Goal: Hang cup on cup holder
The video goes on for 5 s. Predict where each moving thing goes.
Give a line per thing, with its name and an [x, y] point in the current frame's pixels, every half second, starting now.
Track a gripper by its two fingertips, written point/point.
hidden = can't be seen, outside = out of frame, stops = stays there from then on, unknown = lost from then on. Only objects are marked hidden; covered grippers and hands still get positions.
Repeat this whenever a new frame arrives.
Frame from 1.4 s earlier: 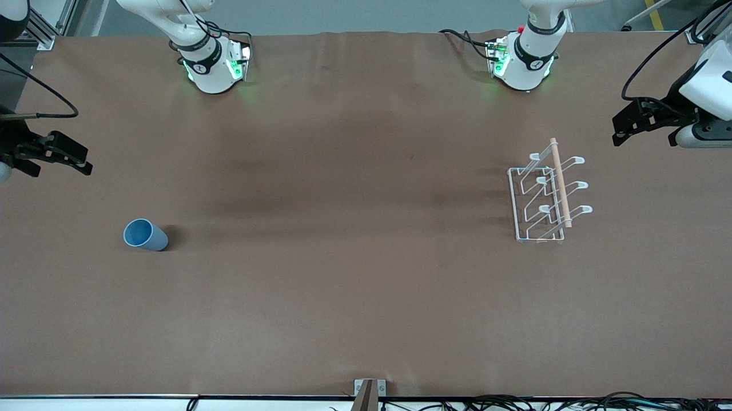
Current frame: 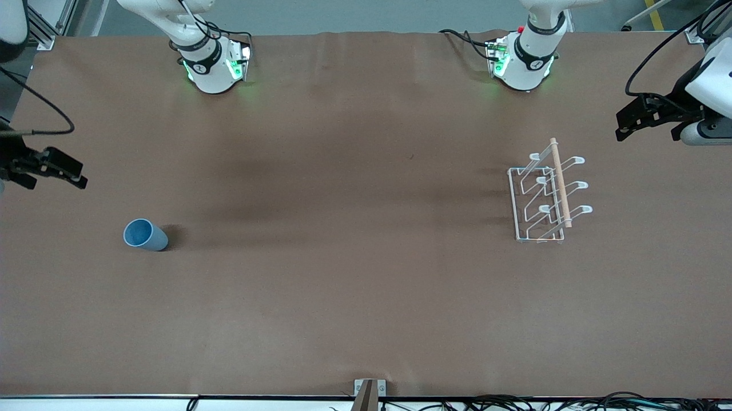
blue cup: [146, 235] [146, 235] [146, 235] [146, 235] [147, 234] [163, 224] [205, 201] [274, 178] [322, 147] [336, 132] [336, 131]
robot's left gripper: [619, 137]/[671, 137] [619, 138]/[670, 137] [616, 135]/[667, 134] [616, 133]/[667, 133] [616, 133]/[667, 133] [614, 133]/[665, 133] [600, 132]/[652, 134] [515, 117]/[564, 132] [410, 88]/[449, 115] [366, 79]/[392, 112] [359, 92]/[379, 127]
robot's right gripper: [36, 186]/[83, 185] [61, 234]/[100, 234] [89, 236]/[121, 235] [115, 234]/[140, 232] [131, 232]/[133, 232] [140, 226]/[142, 226] [192, 202]/[194, 201] [259, 187]/[260, 186] [319, 151]/[320, 150] [325, 141]/[325, 139] [325, 138]/[326, 137]

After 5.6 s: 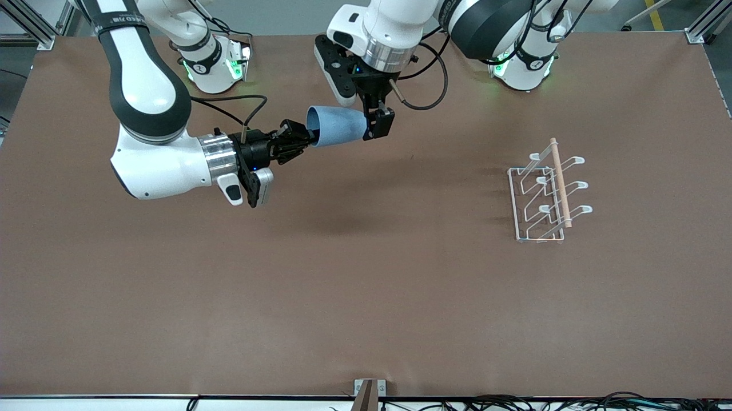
blue cup: [335, 126] [335, 126] [334, 126] [357, 134] [427, 149] [517, 171] [568, 188] [567, 191] [561, 198] [559, 204] hidden
robot's left gripper: [348, 103]/[365, 138] [337, 106]/[352, 141] [334, 119]/[345, 146] [354, 127]/[366, 153] [428, 136]/[443, 160] [524, 160]/[538, 184] [576, 177]/[586, 203] [572, 183]/[578, 209] [568, 188]/[574, 213] [568, 191]/[574, 220] [567, 195]/[579, 226]
robot's right gripper: [325, 134]/[325, 133] [325, 133]/[325, 132] [325, 135]/[325, 133] [321, 137]/[326, 125] [272, 160]/[286, 137] [166, 172]/[196, 150] [105, 171]/[148, 160] [61, 178]/[111, 173] [38, 176]/[90, 173] [60, 173]/[106, 171] [65, 172]/[110, 171]

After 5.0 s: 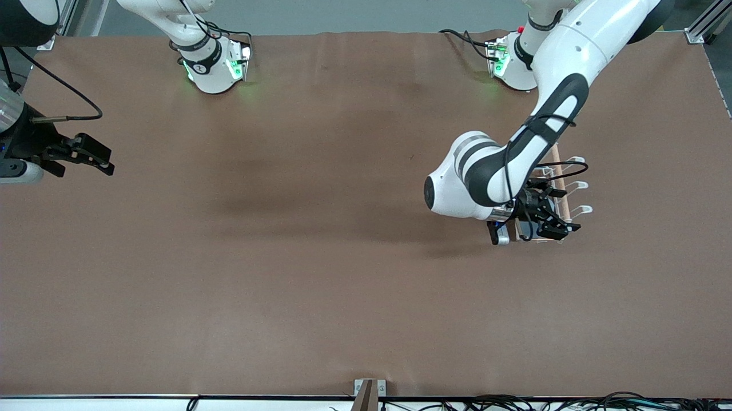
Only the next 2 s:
robot's left gripper: [566, 195]/[579, 226] [545, 198]/[588, 214] [593, 196]/[650, 204] [635, 166]/[694, 170] [634, 133]/[691, 133]

